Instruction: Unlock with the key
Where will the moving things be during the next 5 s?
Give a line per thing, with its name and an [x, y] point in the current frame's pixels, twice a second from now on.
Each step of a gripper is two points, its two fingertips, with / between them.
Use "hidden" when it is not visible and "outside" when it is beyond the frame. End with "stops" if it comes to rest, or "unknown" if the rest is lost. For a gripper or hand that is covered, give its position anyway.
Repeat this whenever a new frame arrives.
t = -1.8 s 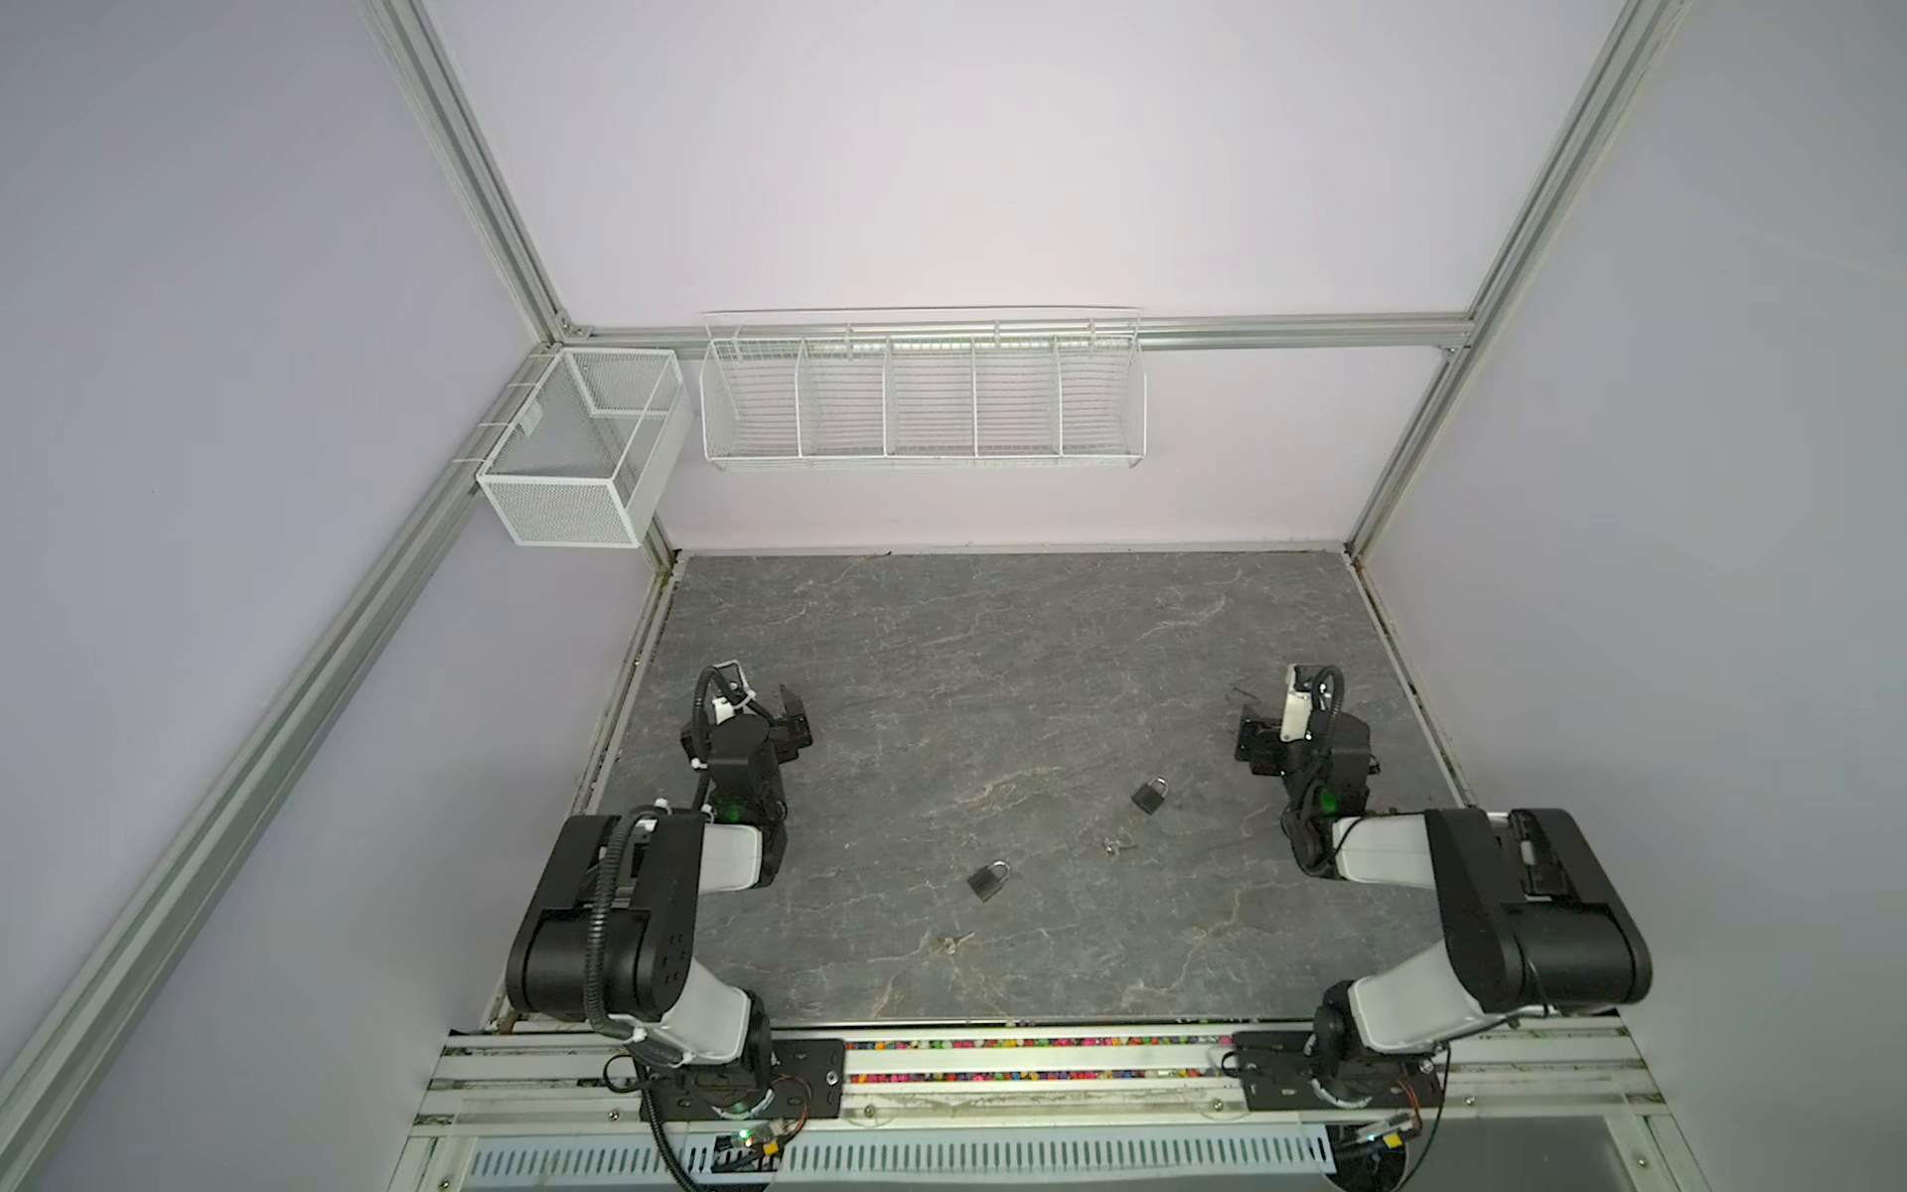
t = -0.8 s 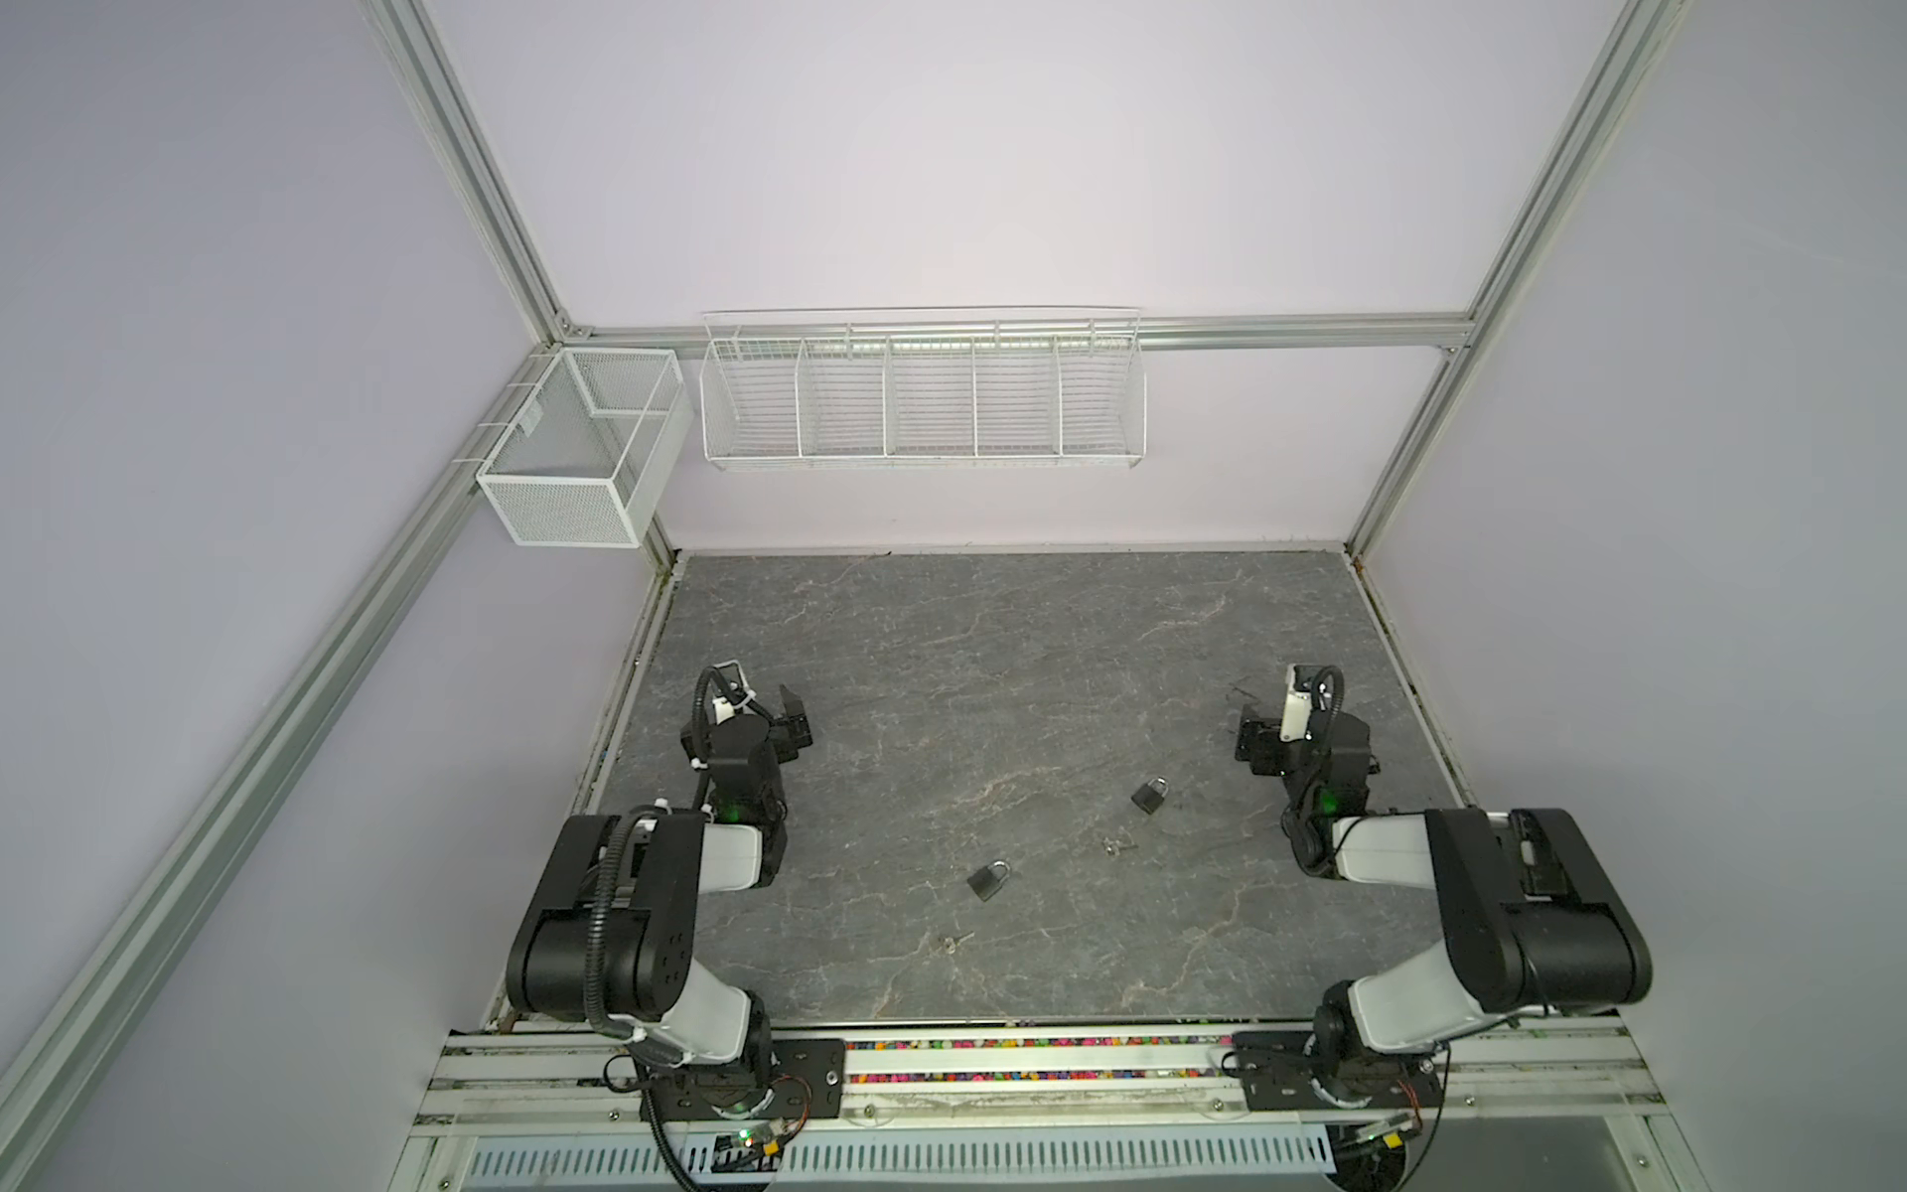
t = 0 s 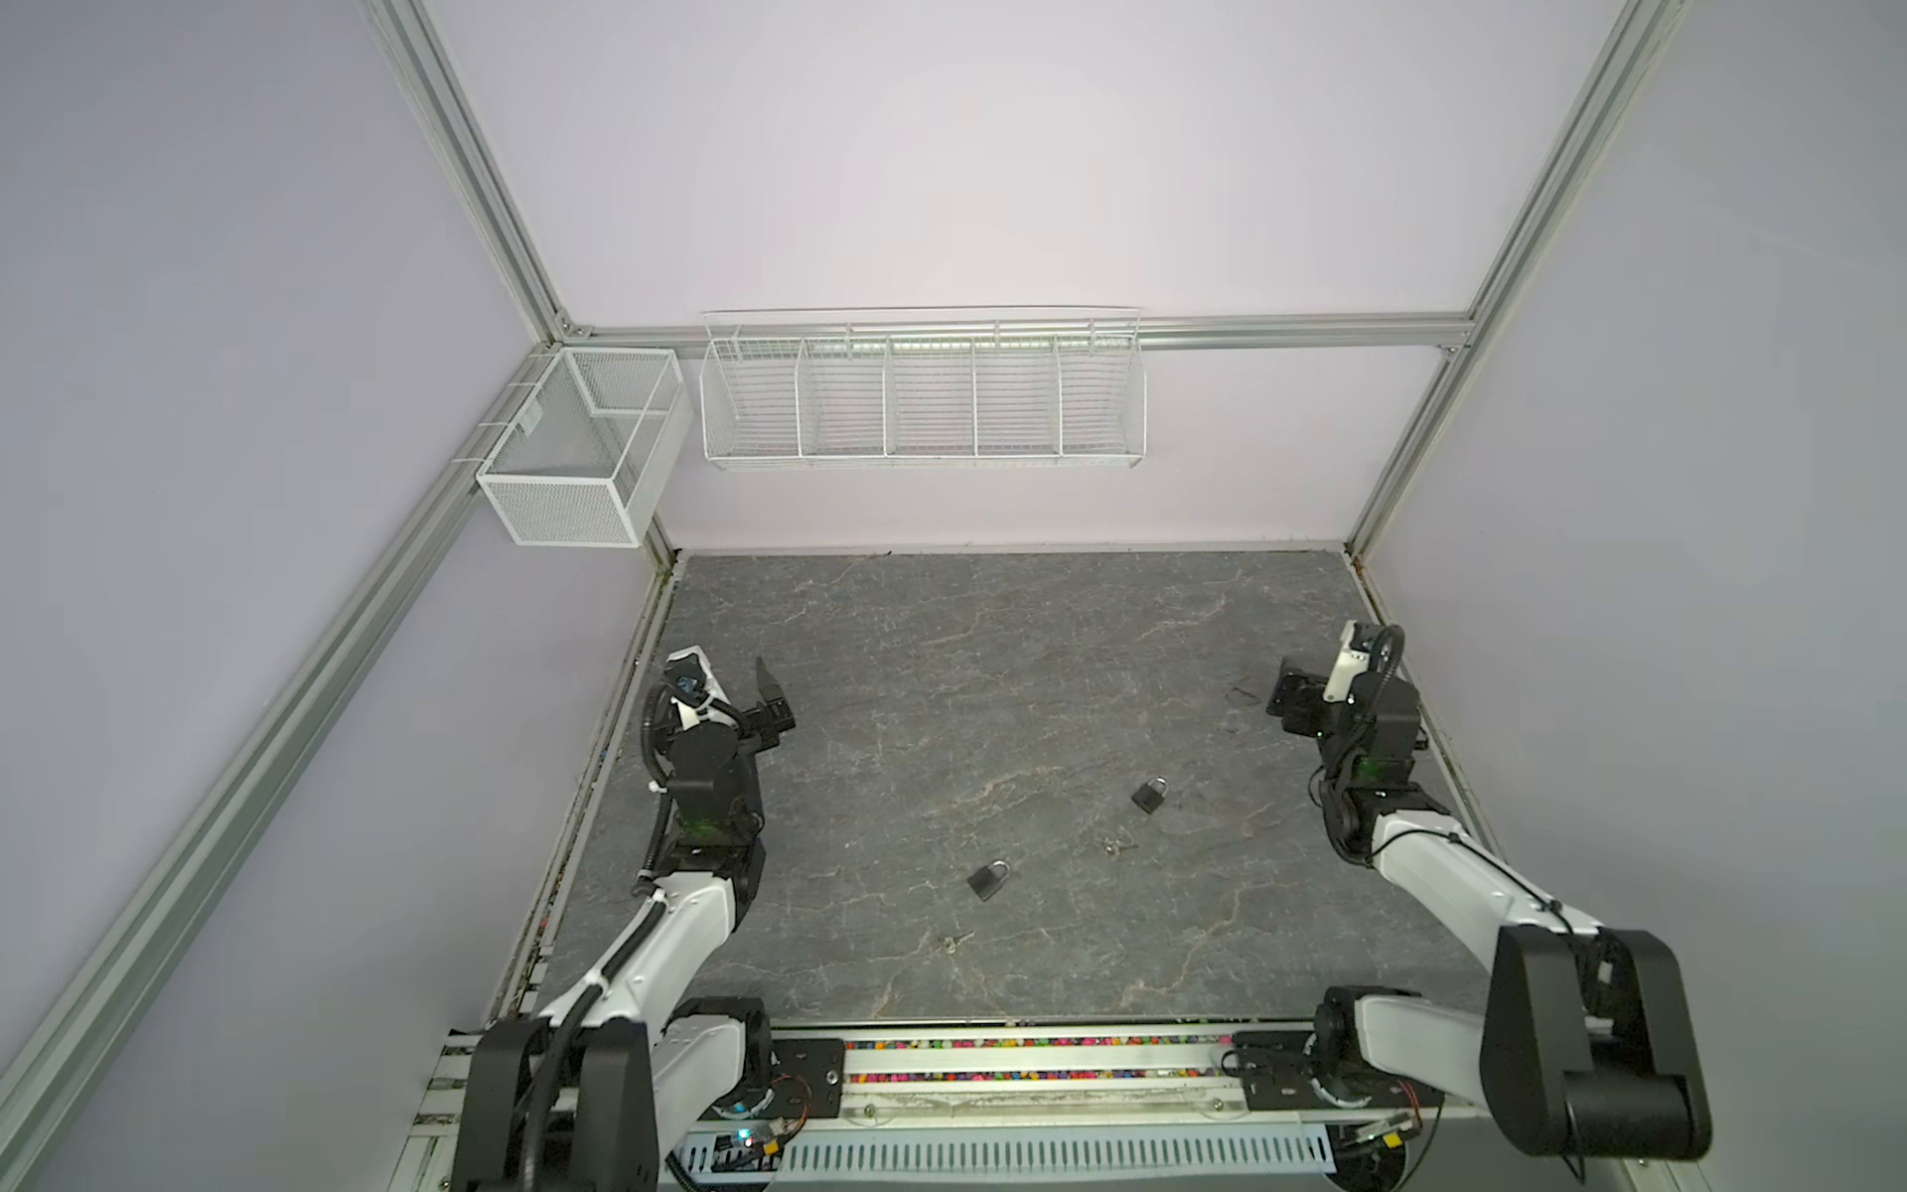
robot's left gripper: [677, 690]/[760, 665] [671, 718]/[739, 669] [778, 735]/[844, 703] [860, 764]/[929, 748] [890, 776]/[959, 762] [888, 780]/[957, 764] [877, 777]/[948, 758] [878, 768]/[948, 749] [901, 774]/[970, 756] stops
robot's right gripper: [1284, 663]/[1352, 677] [1305, 690]/[1363, 729] [1228, 731]/[1287, 759] [1133, 814]/[1195, 828] [1090, 839]/[1152, 853] [1078, 841]/[1139, 855] [1052, 823]/[1112, 834] [1053, 826]/[1121, 826] [1080, 845]/[1131, 851] [1088, 845]/[1116, 849] [1096, 848]/[1115, 851]

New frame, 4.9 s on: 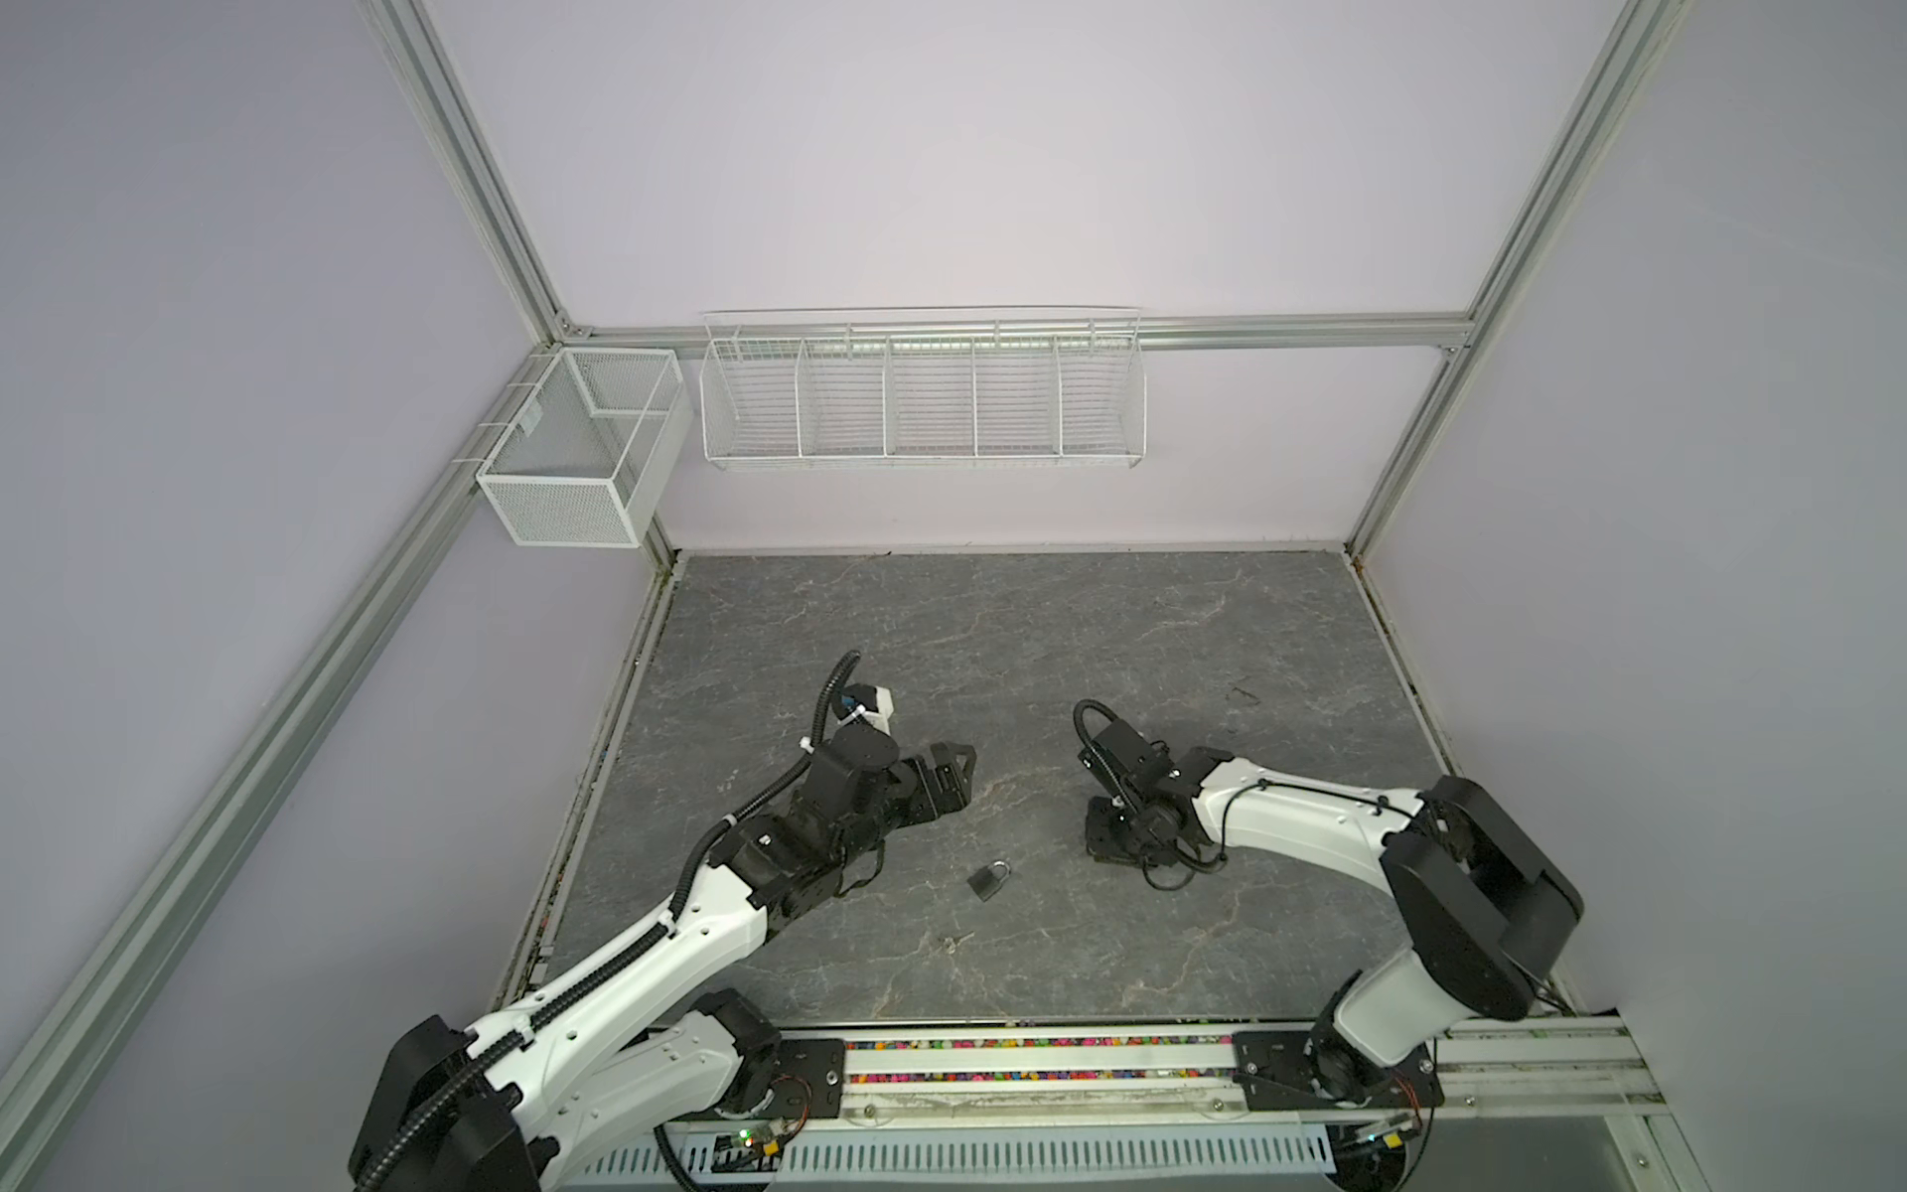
small silver key with ring: hidden hidden hidden hidden [1097, 776] [1087, 766] [1085, 763] [1085, 759] [1079, 751] [1078, 736] [1093, 725]
robot's left gripper: [902, 772]/[971, 755] [902, 772]/[971, 755] [908, 774]/[974, 752] [946, 760]/[998, 733] [1027, 741]/[1065, 727] [1066, 745]/[1091, 739] [1073, 741]/[1085, 738] [1078, 739]/[1080, 739] [1077, 741]/[1079, 741] [1060, 704]/[1062, 705] [1089, 711]/[1091, 713]
robot's right gripper: [1095, 848]/[1117, 852] [1102, 846]/[1111, 847] [1104, 841]/[1107, 841] [1109, 806]/[1111, 806] [1100, 782]/[1102, 782] [1091, 771]/[1093, 771] [1093, 769]/[1095, 769] [1095, 764]/[1097, 764] [1093, 759]/[1112, 761] [1112, 730]/[1130, 729] [1091, 738]/[1097, 733]

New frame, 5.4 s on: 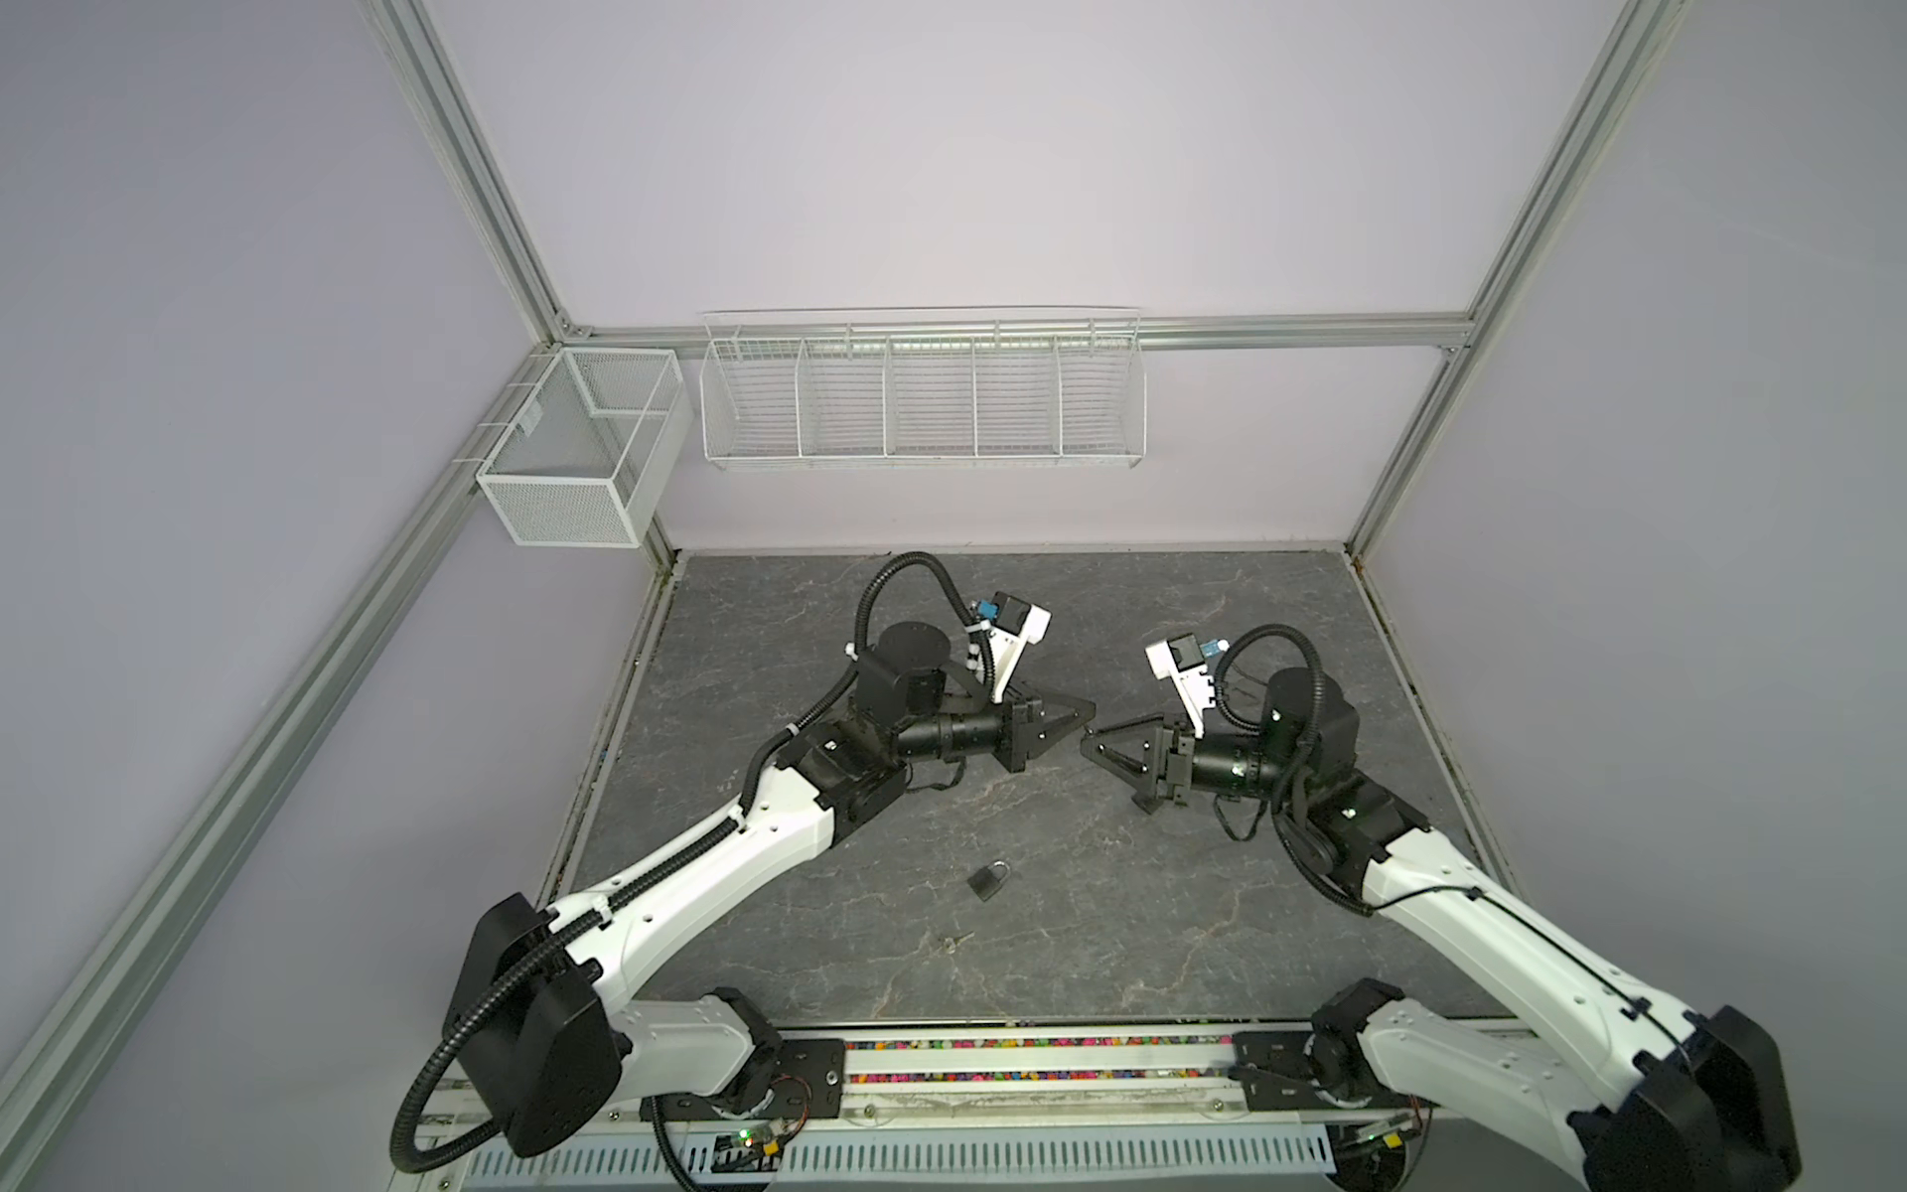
small silver key with ring: [1091, 727] [1091, 727] [1091, 727] [1091, 736] [1148, 720] [1221, 701] [1278, 685] [1275, 682] [1273, 679] [1262, 679] [1242, 685]
robot's left gripper: [1091, 711]/[1093, 712] [1090, 712]/[1092, 714] [1091, 714]/[1093, 715] [1093, 713]/[1095, 714] [1067, 682]/[1098, 698] [1088, 757]/[1126, 779] [1131, 768]/[1168, 792] [1138, 794]/[1174, 819] [1139, 793]/[1171, 814] [1139, 795]/[1165, 811] [1069, 796]/[1096, 805]
robot's right gripper: [1080, 747]/[1084, 741] [1081, 750]/[1085, 744] [1084, 749]/[1087, 746] [1087, 749]/[1087, 748] [1124, 738]/[1125, 737] [1246, 706]/[1249, 706] [1270, 703]/[1274, 704] [1269, 700]/[1272, 701] [1266, 698]/[1270, 698] [1261, 698]/[1265, 698] [1235, 705]/[1238, 705]

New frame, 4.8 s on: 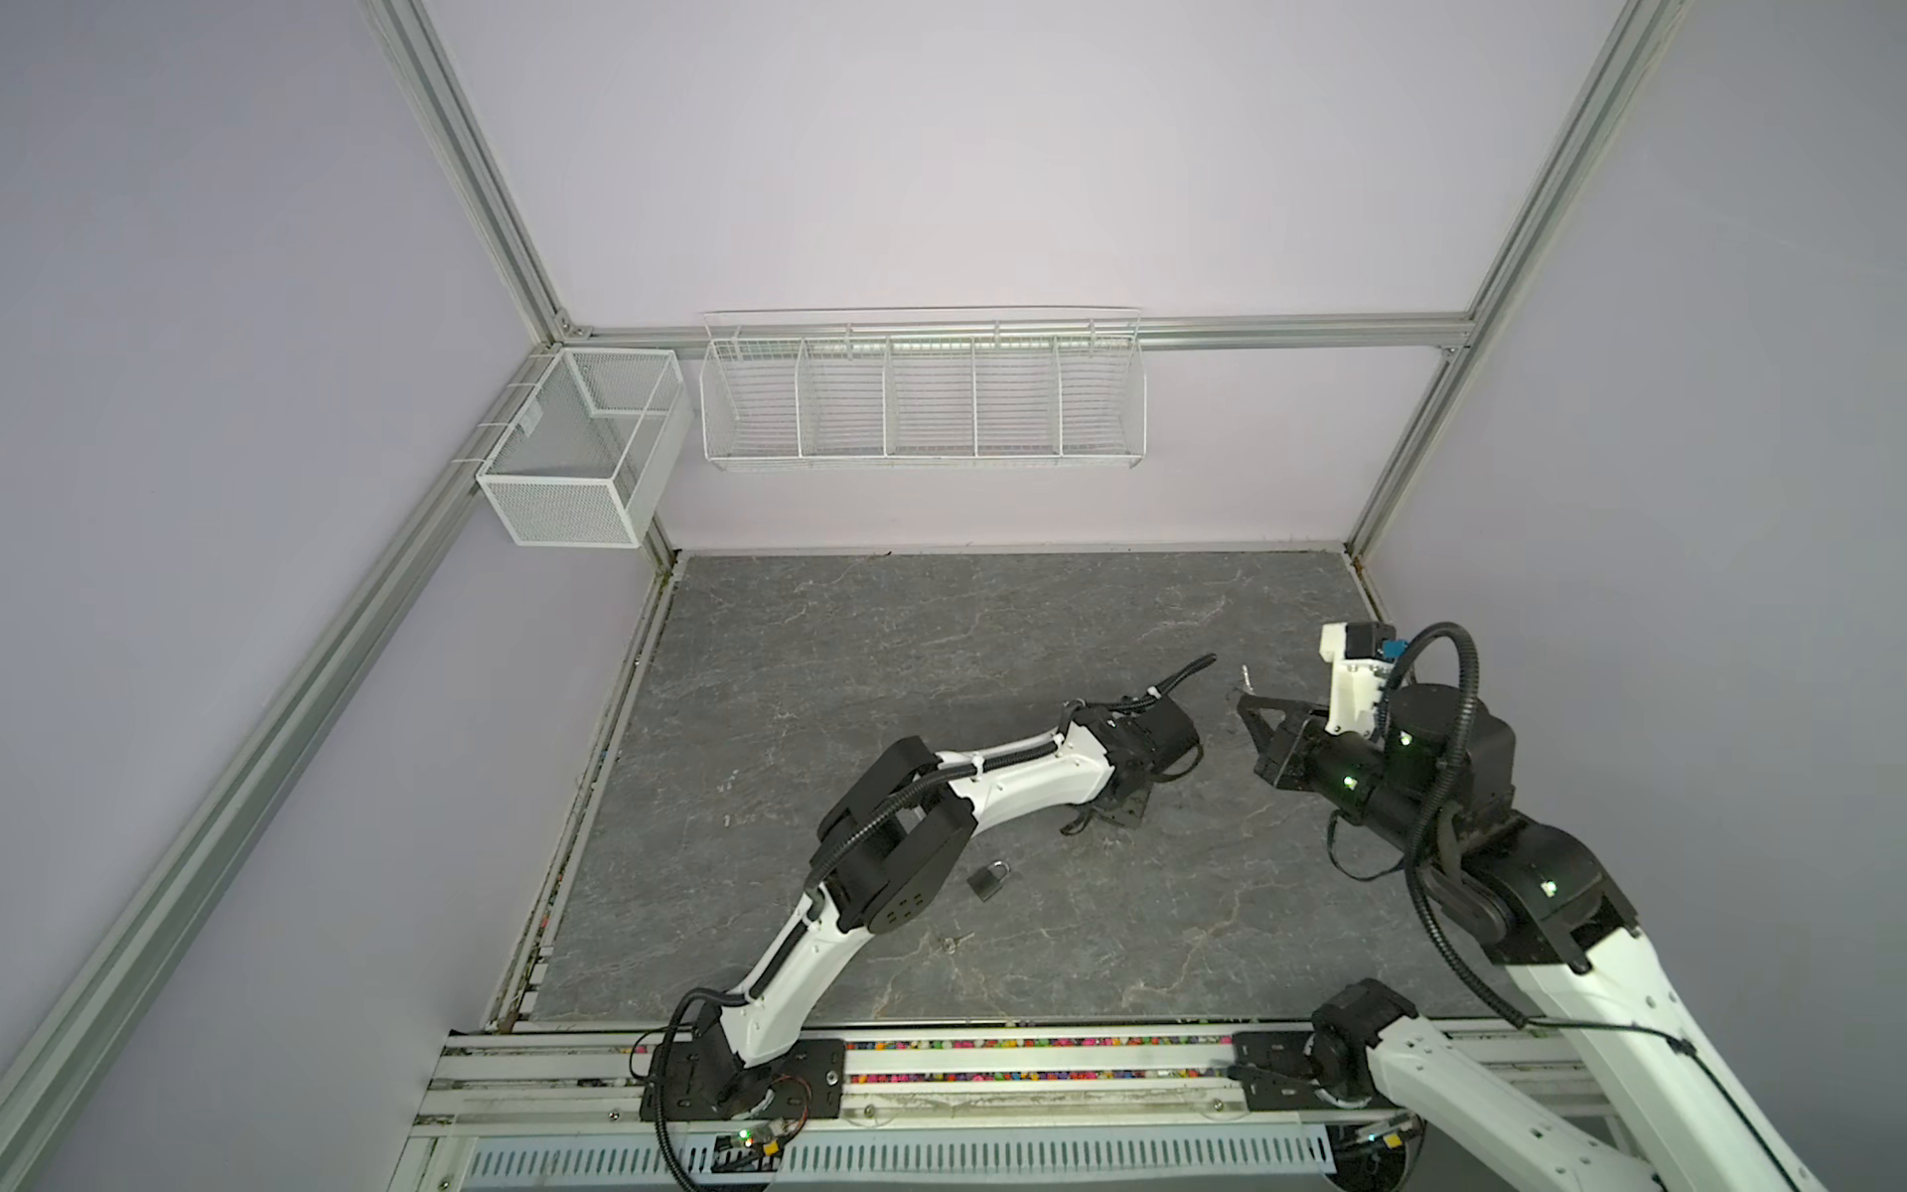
small silver key with ring: [1245, 685] [1236, 685] [1237, 693] [1230, 711] [1202, 758] [1118, 770] [1058, 747] [1046, 734] stops
robot's left gripper: [1090, 796]/[1115, 806] [1067, 794]/[1100, 803] [1072, 795]/[1098, 802] [1071, 793]/[1092, 798] [1048, 742]/[1072, 742] [1034, 698]/[1058, 694] stops
robot's right gripper: [1241, 701]/[1244, 701] [1232, 704]/[1235, 704] [1232, 707]/[1235, 707] [1224, 723]/[1227, 723] [1205, 775]/[1208, 776] [1118, 797]/[1120, 797] [1054, 763]/[1057, 763] [1041, 740]/[1043, 740] stops

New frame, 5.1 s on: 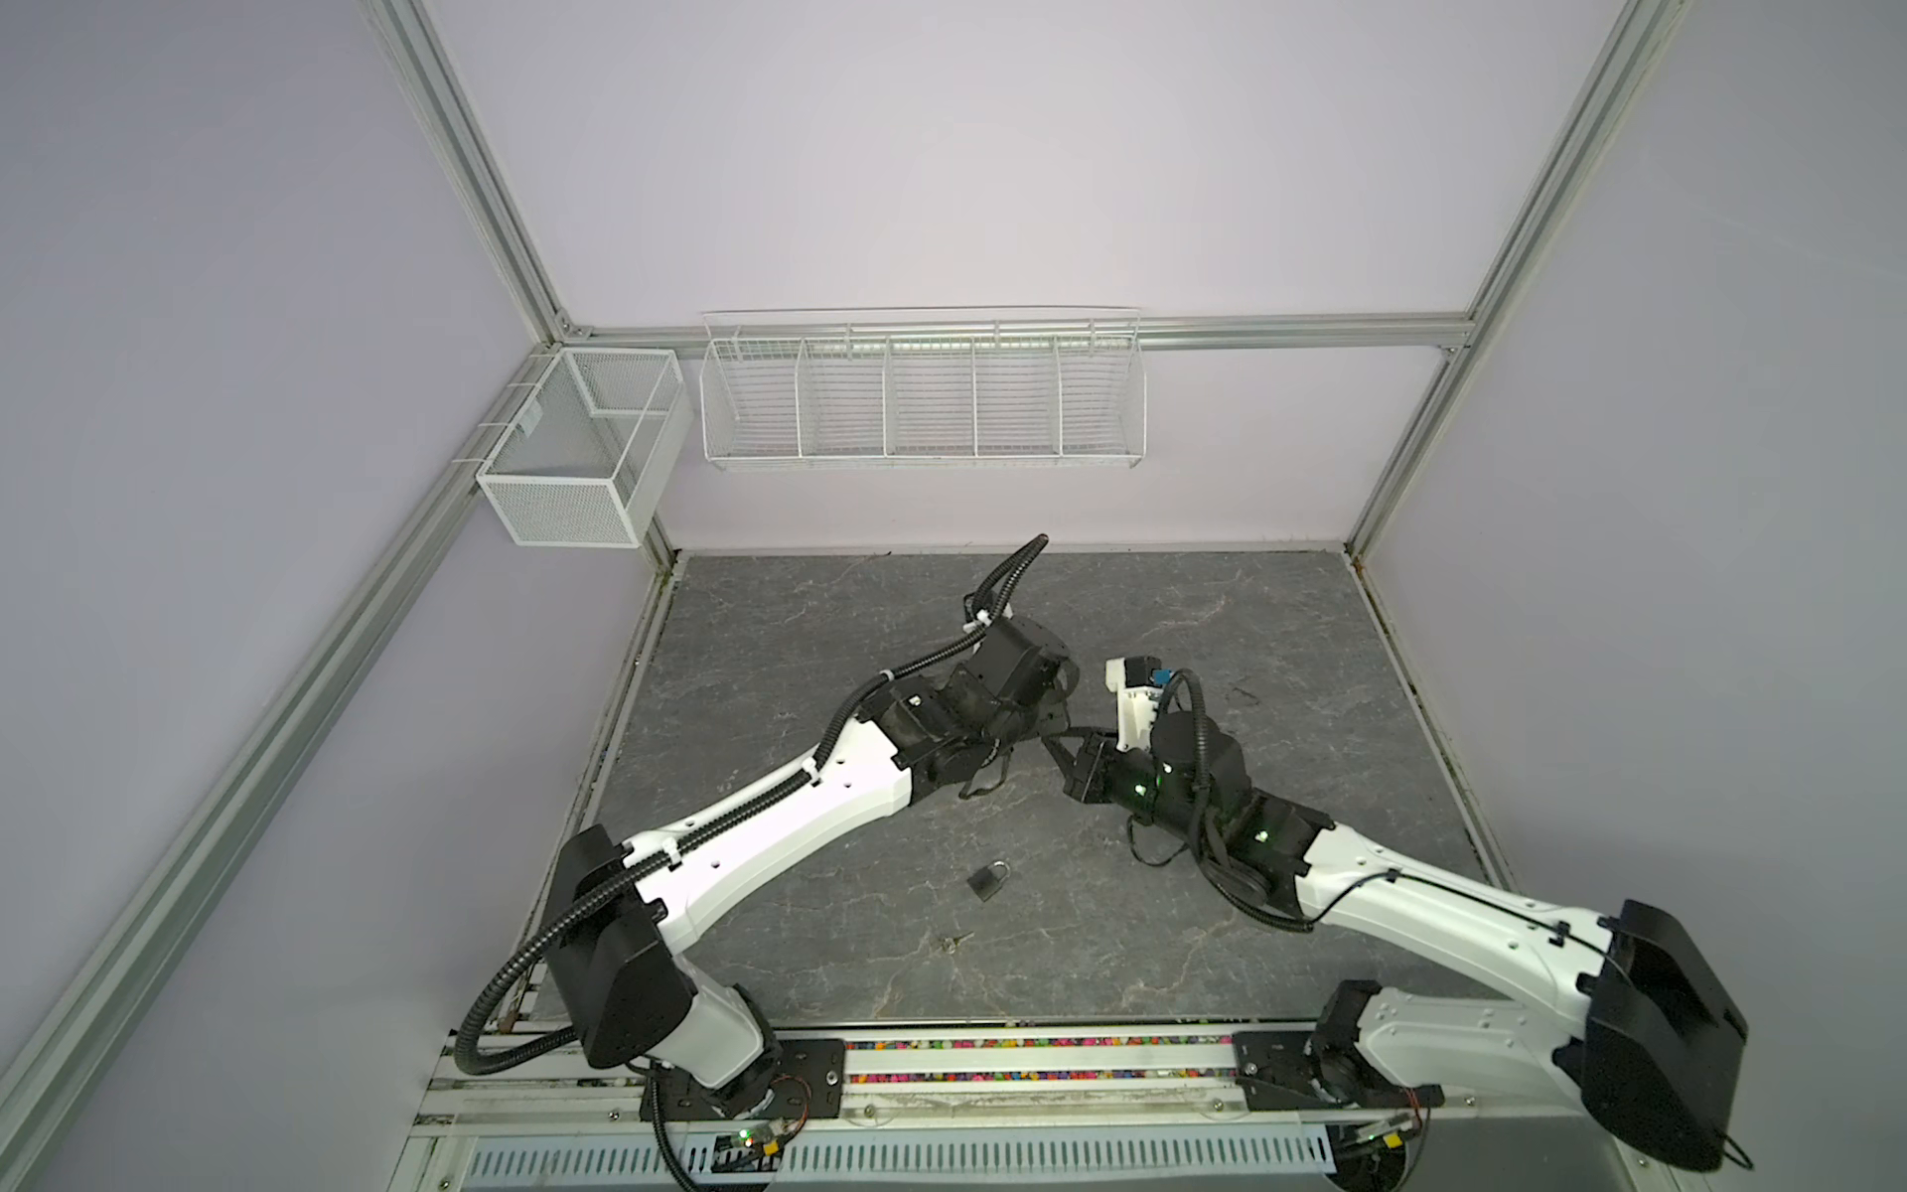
robot's right gripper: [1043, 733]/[1045, 733] [1038, 730]/[1040, 730] [1038, 727]/[1040, 727] [1044, 731]/[1046, 731] [1039, 737]/[1041, 738] [1036, 728]/[1038, 728] [1030, 722]/[1032, 722] [1027, 715]/[1029, 715] stops

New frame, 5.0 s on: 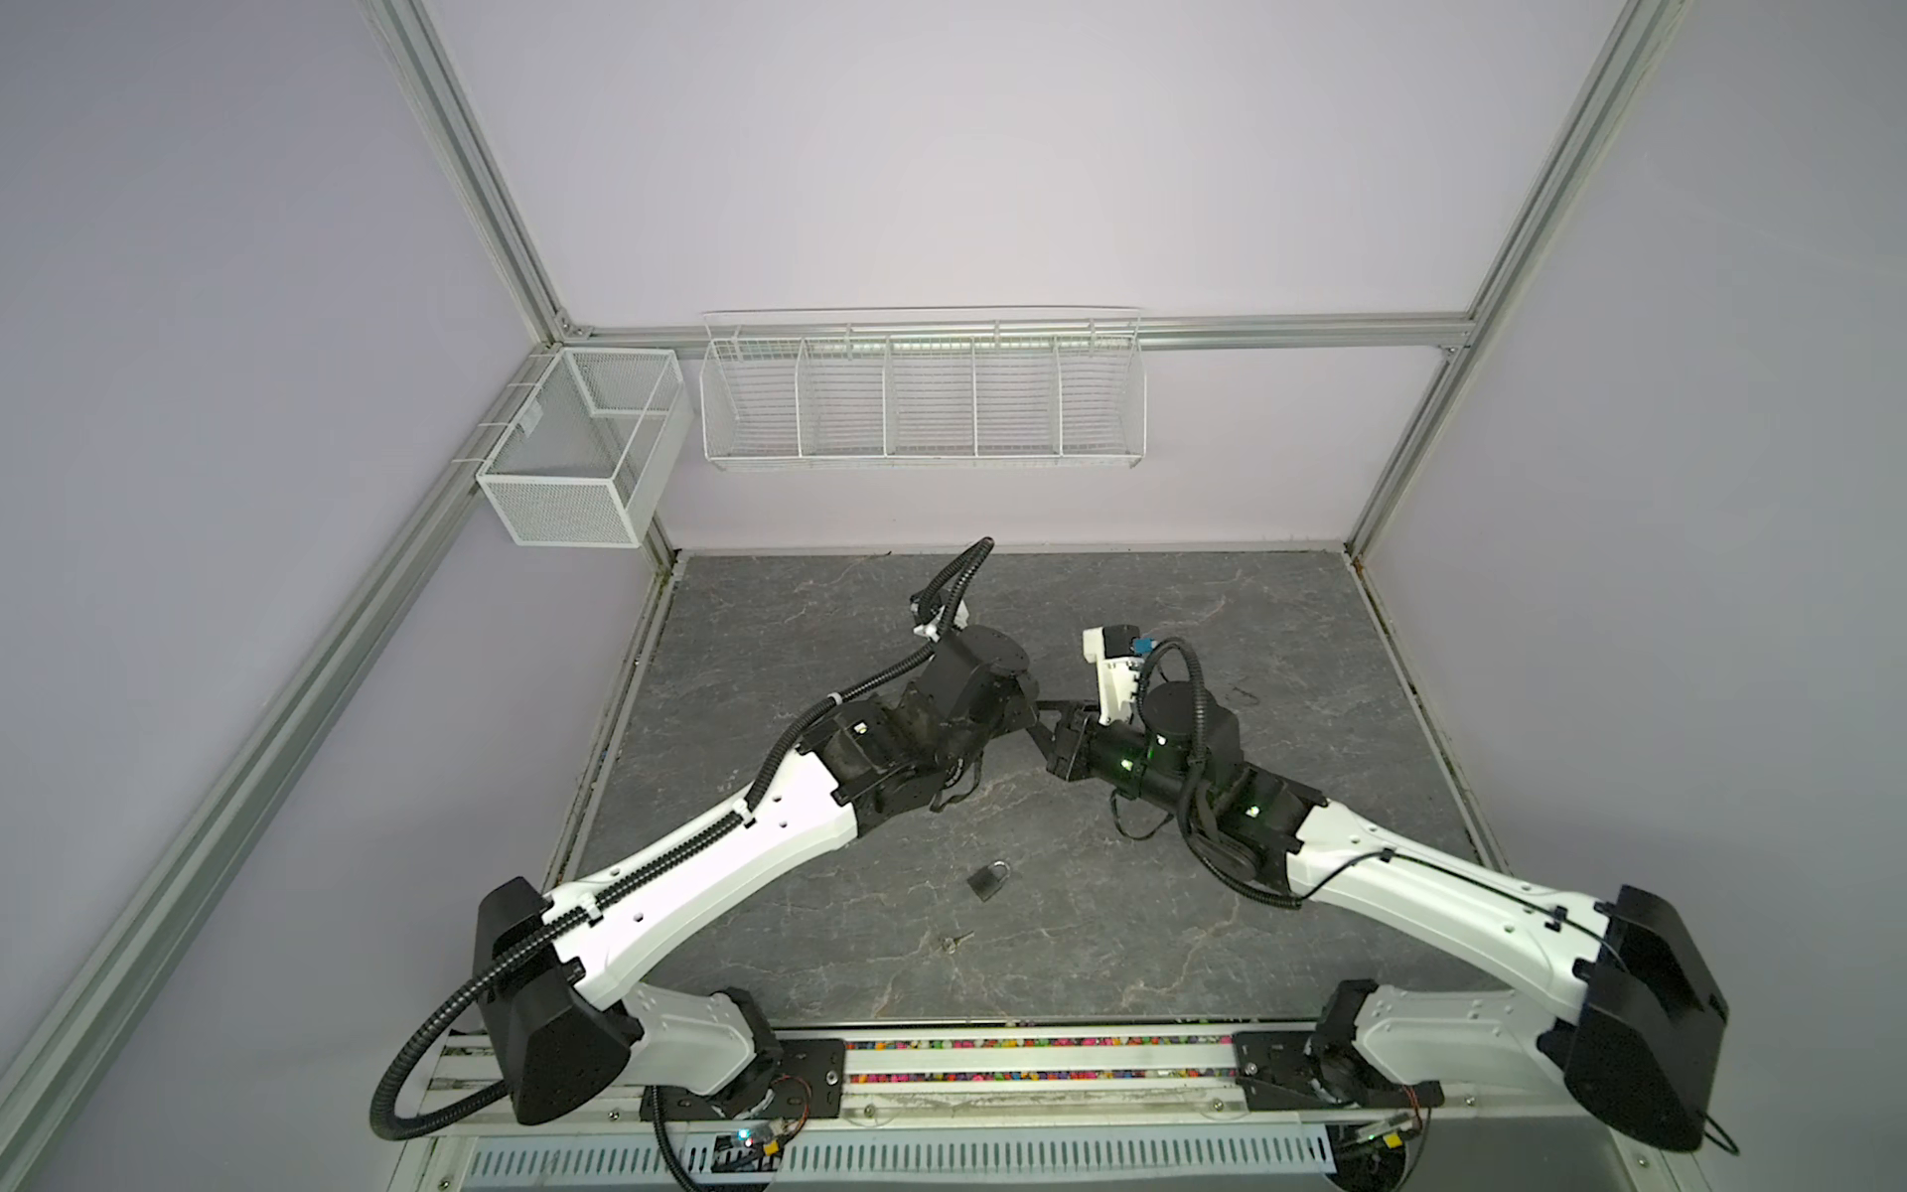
robot's right gripper: [1015, 708]/[1019, 708] [1017, 707]/[1019, 707] [1011, 706]/[1013, 706] [1011, 707]/[1019, 706] [1021, 703]/[1033, 701] [1008, 696]/[1019, 694] [1007, 695]/[1014, 693] [1008, 692]/[1010, 692] [1006, 671]/[1007, 671] [1006, 678]/[1011, 678] [1023, 691]/[1049, 686]

